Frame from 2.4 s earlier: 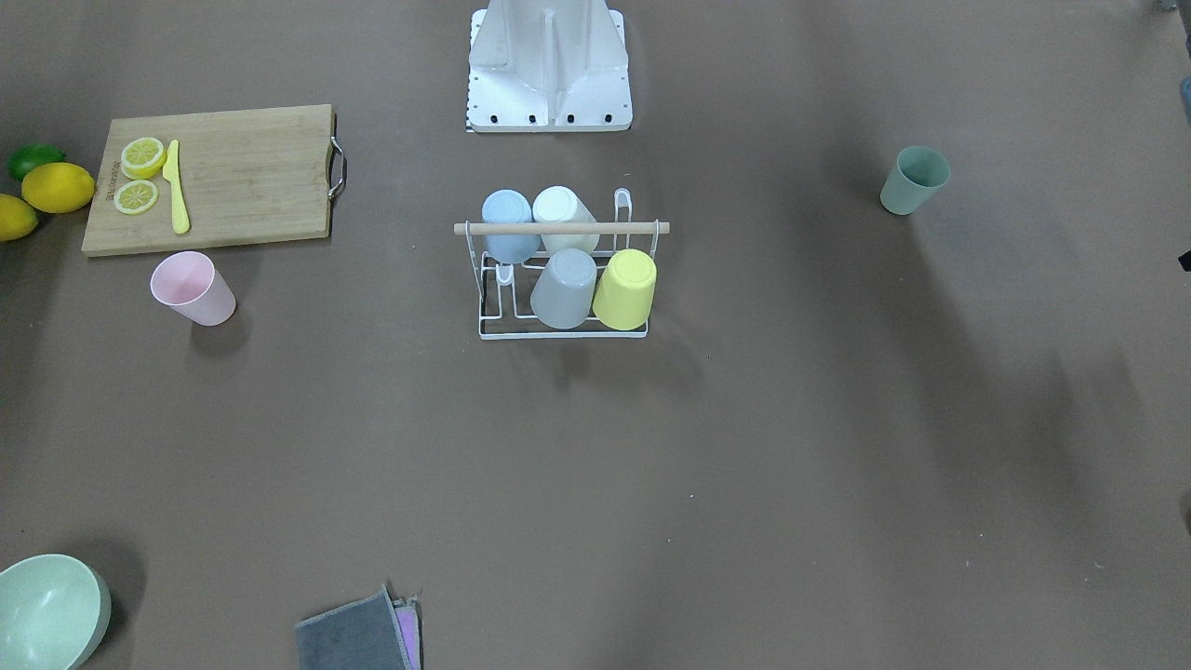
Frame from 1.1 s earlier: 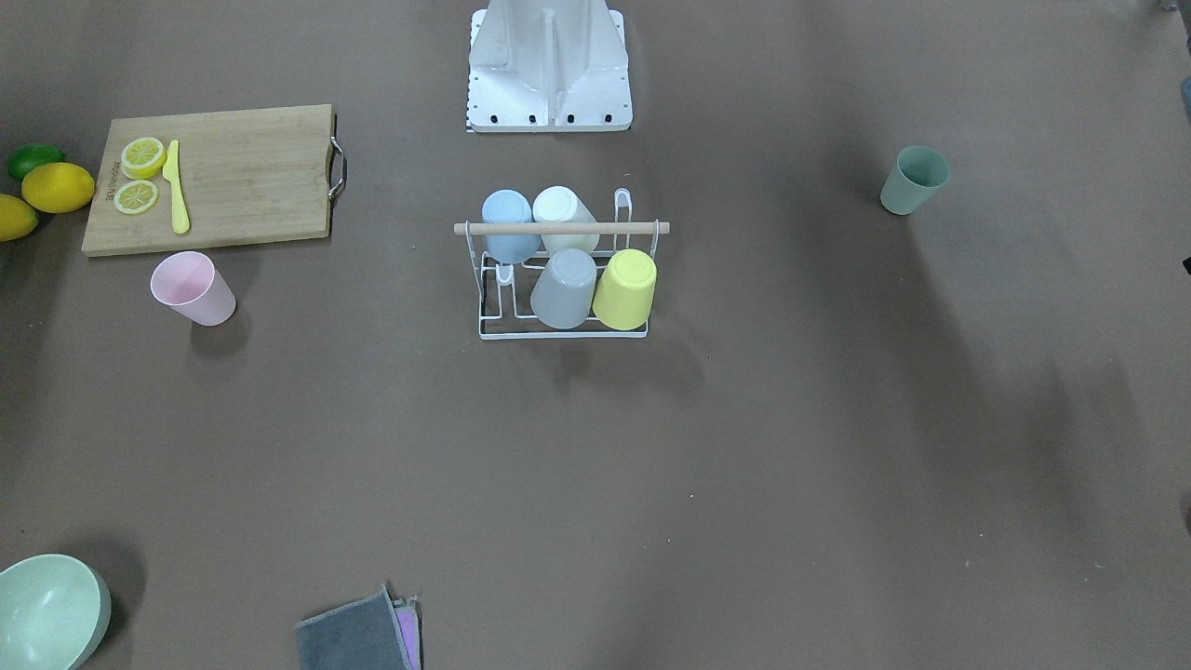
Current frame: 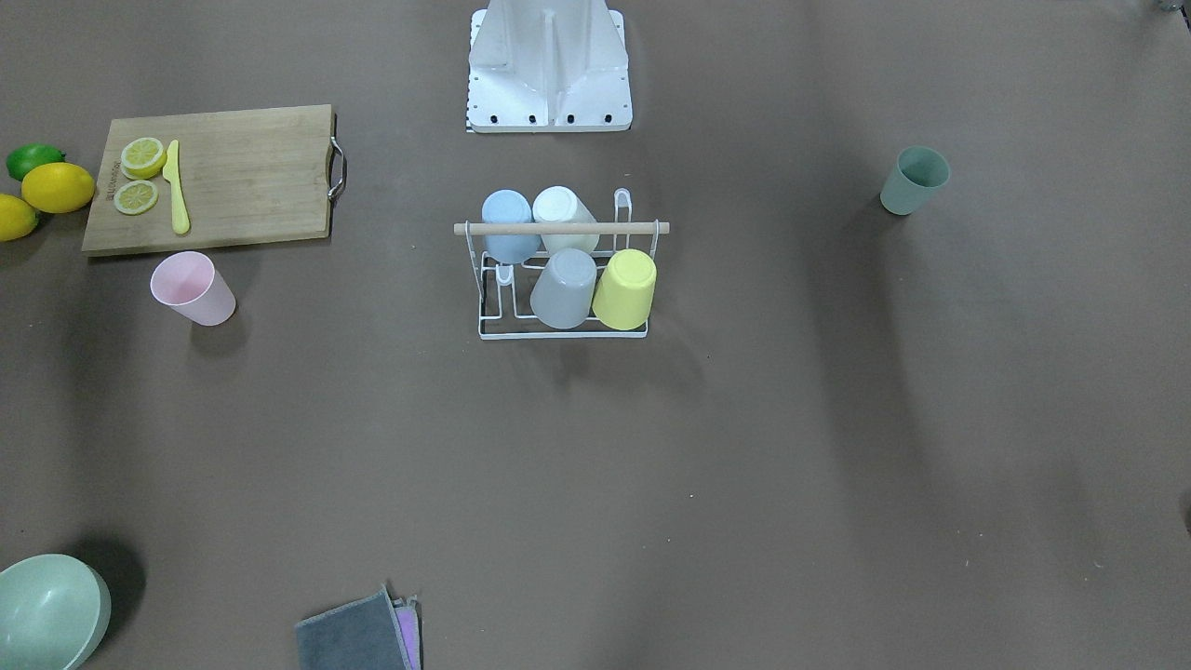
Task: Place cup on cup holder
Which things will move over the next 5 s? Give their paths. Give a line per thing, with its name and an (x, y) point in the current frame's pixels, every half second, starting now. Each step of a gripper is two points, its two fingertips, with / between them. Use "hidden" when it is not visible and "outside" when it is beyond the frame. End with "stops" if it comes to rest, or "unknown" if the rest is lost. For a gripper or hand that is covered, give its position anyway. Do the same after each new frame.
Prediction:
robot's left gripper: outside outside outside/(1151, 426) outside/(1123, 428) (1151, 387)/(1073, 401) (1059, 353)/(983, 364) (989, 325)/(918, 332) (952, 287)/(882, 291) (970, 251)/(902, 256) (989, 234)/(922, 239) (985, 229)/(919, 232)
robot's right gripper: outside (73, 405)/outside (125, 388)/(50, 386) (161, 373)/(88, 370) (191, 359)/(119, 359) (222, 345)/(153, 347) (232, 332)/(165, 336) (240, 322)/(174, 326) (236, 310)/(170, 314) (240, 304)/(176, 309) (242, 301)/(181, 304)

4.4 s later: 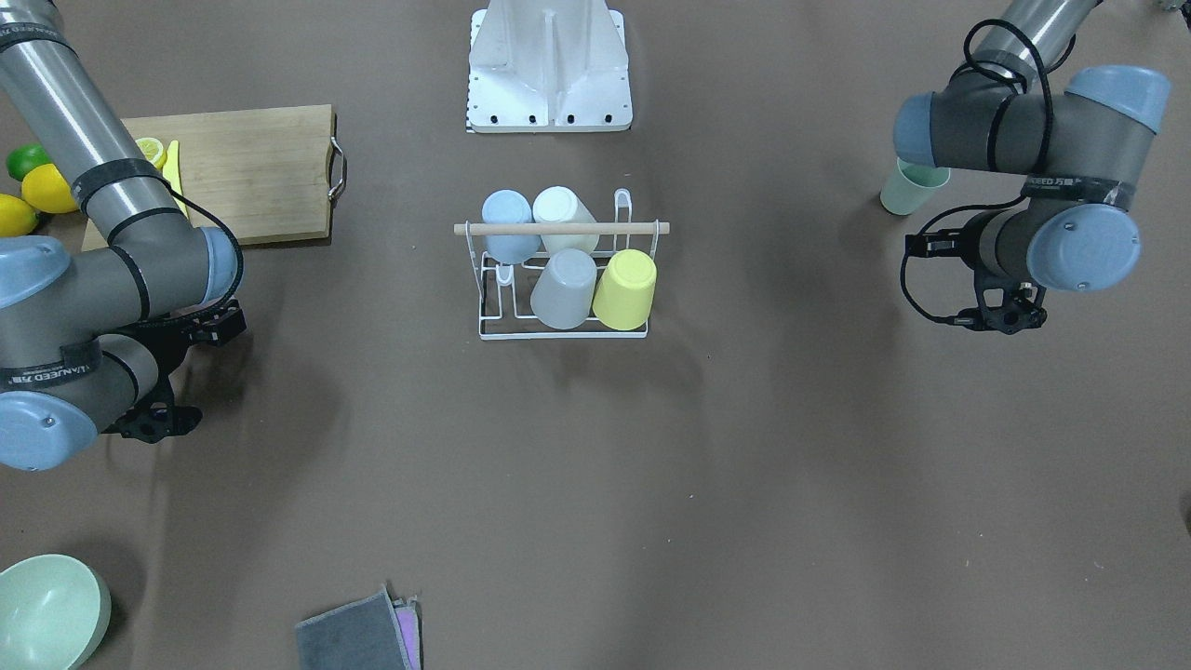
pink cup: hidden hidden hidden hidden hidden (126, 294) (84, 297) (50, 301) (51, 314) (58, 329) (68, 315)
robot's left gripper: (986, 237)/(919, 242) (987, 229)/(921, 233) (974, 229)/(910, 230) (964, 225)/(902, 226) (958, 219)/(897, 220) (956, 214)/(896, 214) (943, 209)/(884, 209) (937, 201)/(878, 201) (936, 195)/(878, 195) (930, 191)/(873, 190) (923, 183)/(868, 182)
robot's right gripper: (238, 306)/(174, 310) (242, 302)/(180, 305) (242, 298)/(182, 301) (240, 296)/(189, 297) (235, 299)/(187, 301) (185, 319)/(136, 322) (122, 321)/(70, 331) (103, 309)/(53, 325) (103, 319)/(58, 341) (105, 339)/(64, 370) (119, 338)/(83, 376)

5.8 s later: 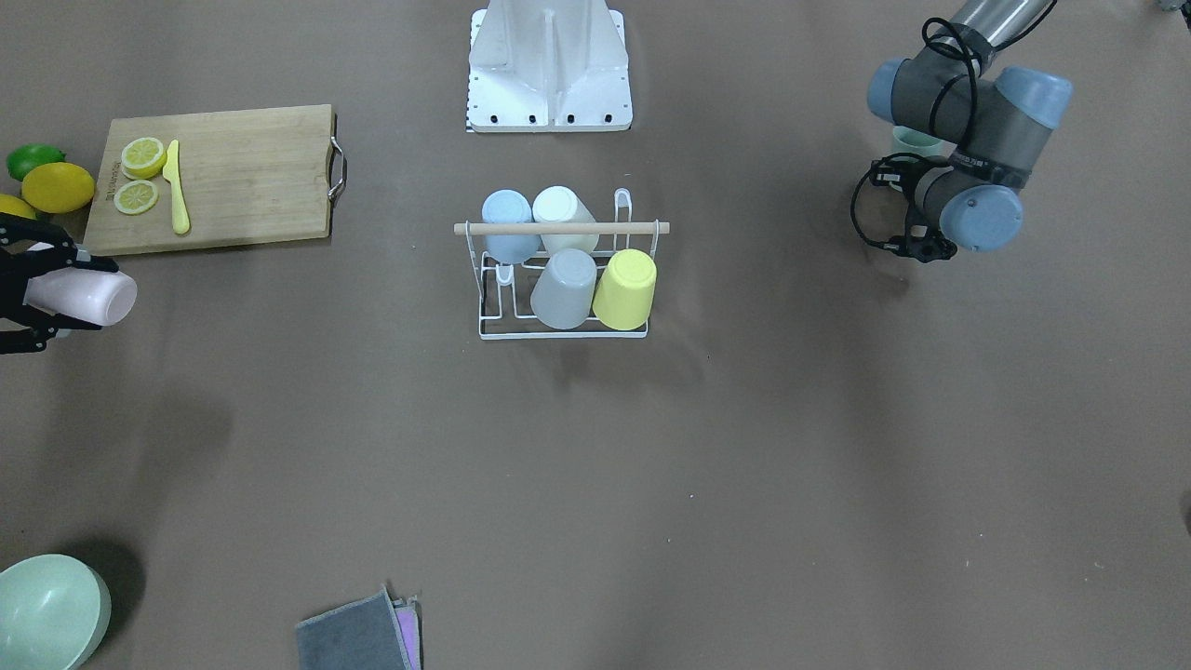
pink cup: (82, 292) (85, 273) (87, 254) (101, 238) (167, 238) (233, 237) (296, 233) (359, 229) (409, 231) (437, 243) (464, 254)
green cup: (919, 151) (929, 176) (938, 202) (953, 234) (999, 295) (1038, 348) (1051, 377) (1065, 407) (1031, 402) (921, 345) (811, 287)
robot's left gripper: (925, 167)/(885, 165) (927, 166)/(886, 164) (938, 190)/(896, 190) (962, 249)/(917, 251) (1013, 305)/(964, 309) (1048, 368)/(996, 373) (1062, 425)/(1008, 432) (1089, 462)/(1031, 466) (1084, 445)/(1025, 431) (946, 399)/(882, 374) (821, 340)/(758, 312)
robot's right gripper: (122, 272)/(108, 324) (85, 225)/(89, 284) (80, 195)/(97, 260) (112, 198)/(144, 265) (153, 196)/(193, 259) (237, 194)/(282, 247) (311, 190)/(357, 236) (358, 188)/(404, 230) (405, 188)/(451, 227) (428, 208)/(473, 247) (455, 217)/(500, 256)

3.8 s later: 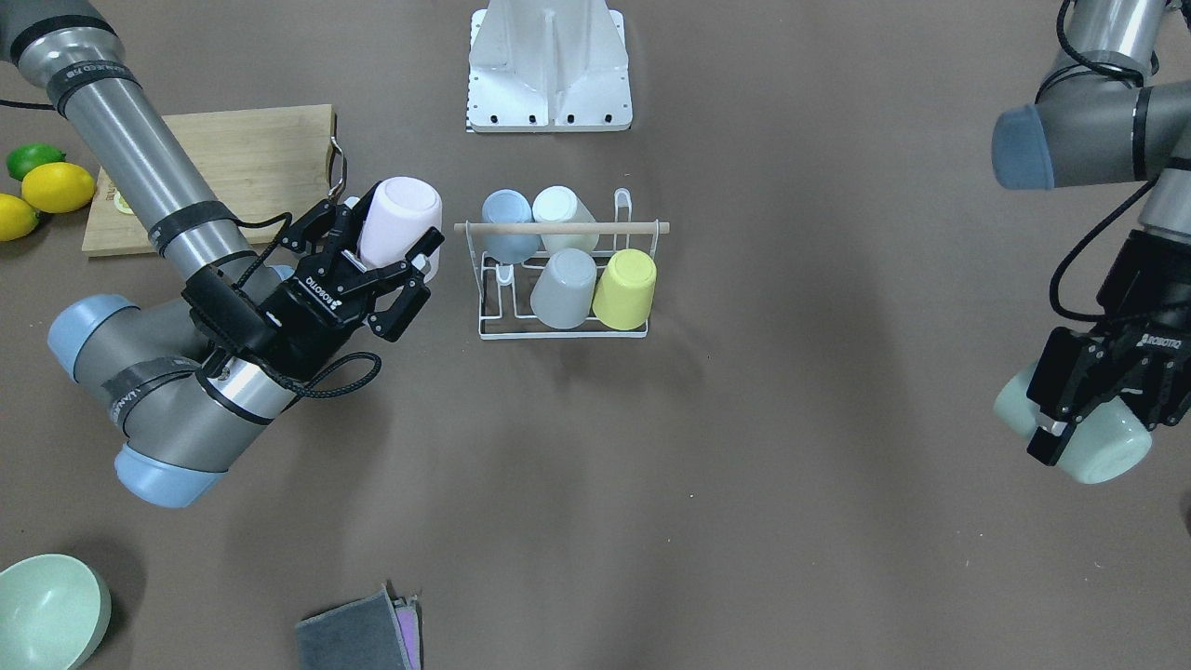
pink cup: (398, 227) (426, 238) (454, 249) (481, 257) (502, 249) (501, 242) (501, 245) (502, 262) (503, 279) (504, 292) (504, 292)
green cup: (1074, 424) (964, 367) (853, 310) (758, 255) (728, 214) (698, 180) (674, 160) (661, 165) (648, 170) (639, 175) (644, 184)
robot's left gripper: (1100, 465)/(1041, 461) (1014, 414)/(952, 392) (852, 368)/(789, 342) (787, 299)/(723, 268) (757, 258)/(698, 225) (729, 217)/(672, 186) (701, 183)/(646, 155) (686, 184)/(634, 162) (670, 194)/(618, 173) (666, 204)/(614, 184) (668, 213)/(617, 196)
robot's right gripper: (389, 185)/(435, 225) (419, 201)/(465, 241) (445, 214)/(489, 253) (477, 220)/(520, 259) (496, 211)/(539, 248) (493, 203)/(535, 238) (496, 202)/(538, 237) (487, 205)/(543, 254) (450, 216)/(505, 269) (363, 209)/(415, 273) (259, 184)/(312, 260)

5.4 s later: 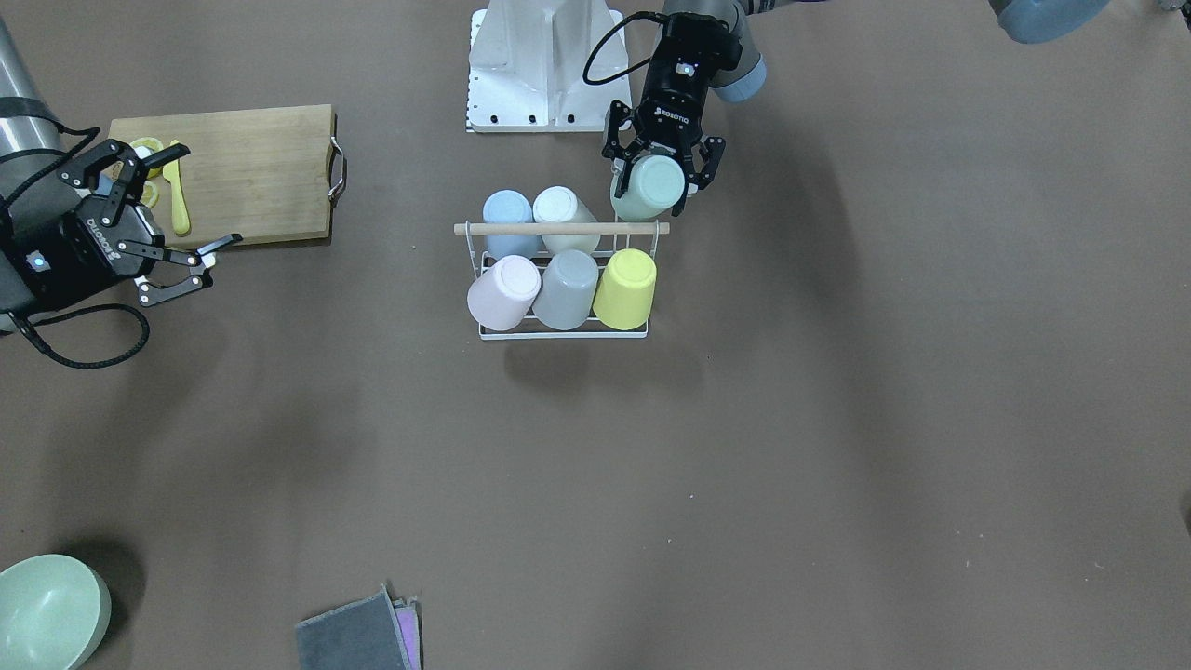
green cup: (648, 190) (640, 199) (632, 208) (625, 216) stops
robot's left gripper: (674, 216)/(623, 200) (682, 213)/(618, 194) (683, 210)/(610, 189) (738, 224)/(656, 203) (812, 277)/(725, 261) (904, 379)/(818, 371) (1021, 446)/(942, 446) (1103, 454)/(1028, 454) (1171, 435)/(1096, 435) outside/(1148, 394) outside
robot's right gripper: (194, 154)/(244, 235) (138, 98)/(181, 186) (132, 145)/(151, 226) (111, 178)/(108, 235) (84, 180)/(71, 222) (60, 190)/(37, 208) (52, 199)/(21, 208) (32, 215)/outside (2, 246)/outside outside outside

